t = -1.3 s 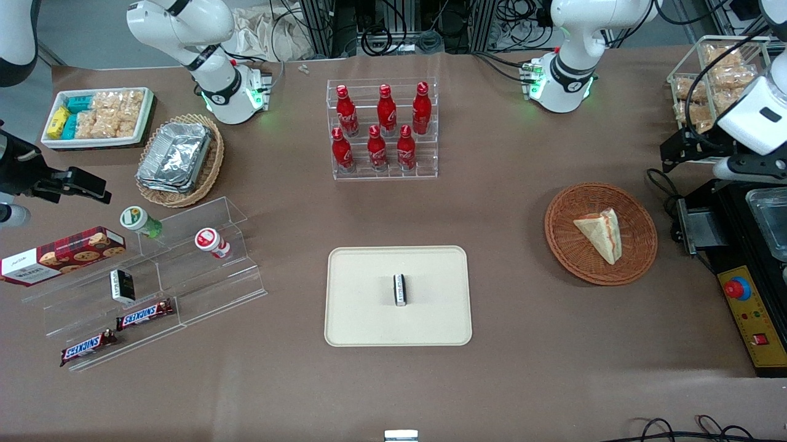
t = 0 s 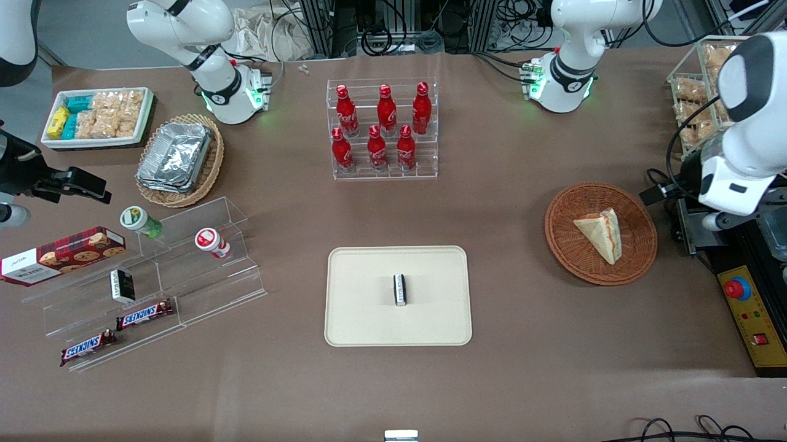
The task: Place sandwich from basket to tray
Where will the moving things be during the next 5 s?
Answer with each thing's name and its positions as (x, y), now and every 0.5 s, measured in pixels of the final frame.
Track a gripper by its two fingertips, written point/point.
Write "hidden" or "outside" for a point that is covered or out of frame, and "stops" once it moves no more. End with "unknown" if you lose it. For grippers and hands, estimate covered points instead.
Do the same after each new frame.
triangular sandwich: (601, 235) (601, 235) (601, 235) (601, 235) (601, 235) (601, 235) (613, 235) (651, 226) (621, 226) (518, 246) (475, 272)
gripper: (644, 203)/(682, 186) (619, 226)/(645, 204) (606, 239)/(627, 215) (598, 236)/(619, 213) (595, 234)/(616, 211) (598, 231)/(607, 220) (605, 230)/(608, 226) (647, 215)/(652, 211) (644, 201)/(653, 198) (515, 223)/(523, 222) (459, 262)/(465, 261)

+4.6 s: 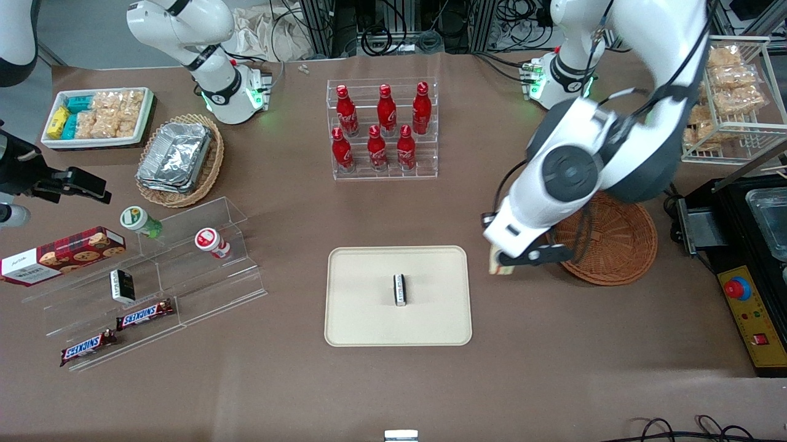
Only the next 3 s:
triangular sandwich: (502, 249) (470, 276) (455, 296) stops
gripper: (502, 229)/(509, 228) (457, 265)/(463, 264) (454, 284)/(459, 283) (448, 290)/(468, 286) (446, 288)/(480, 280) (496, 271)/(536, 258) (595, 241)/(641, 234)

